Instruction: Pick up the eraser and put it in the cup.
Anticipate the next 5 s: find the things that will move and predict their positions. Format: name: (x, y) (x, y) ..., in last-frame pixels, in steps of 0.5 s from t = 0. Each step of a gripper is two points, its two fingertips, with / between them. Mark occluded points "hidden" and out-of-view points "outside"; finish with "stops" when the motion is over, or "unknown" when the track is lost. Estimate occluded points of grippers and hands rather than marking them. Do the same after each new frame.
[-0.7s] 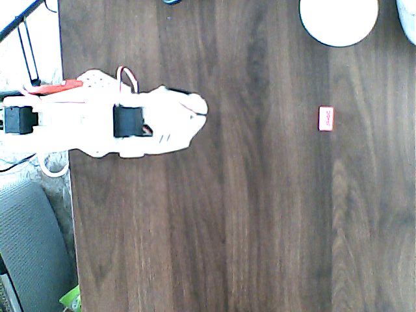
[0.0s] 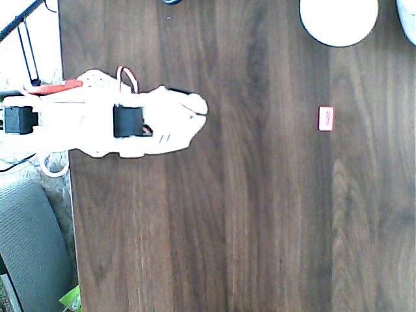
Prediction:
white robot gripper: (206, 112)/(205, 117) (206, 112)/(205, 117) (206, 112)/(205, 117) (206, 112)/(205, 117) (213, 124)/(212, 129) (278, 126)/(275, 131) (321, 121)/(312, 126) (344, 128)/(325, 129) (340, 125)/(322, 126) (335, 122)/(319, 123) (339, 122)/(323, 123)

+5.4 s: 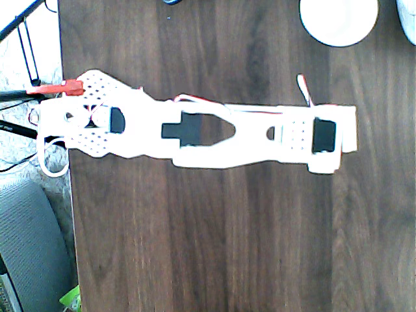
white robot gripper: (347, 125)/(330, 125) (367, 75)/(353, 84) (337, 16)/(326, 27) (335, 9)/(323, 21) (344, 15)/(326, 30) (338, 56)/(326, 70) (260, 104)/(256, 112) (234, 121)/(234, 126) (223, 117)/(223, 122) (212, 113)/(211, 118) (205, 111)/(205, 116)

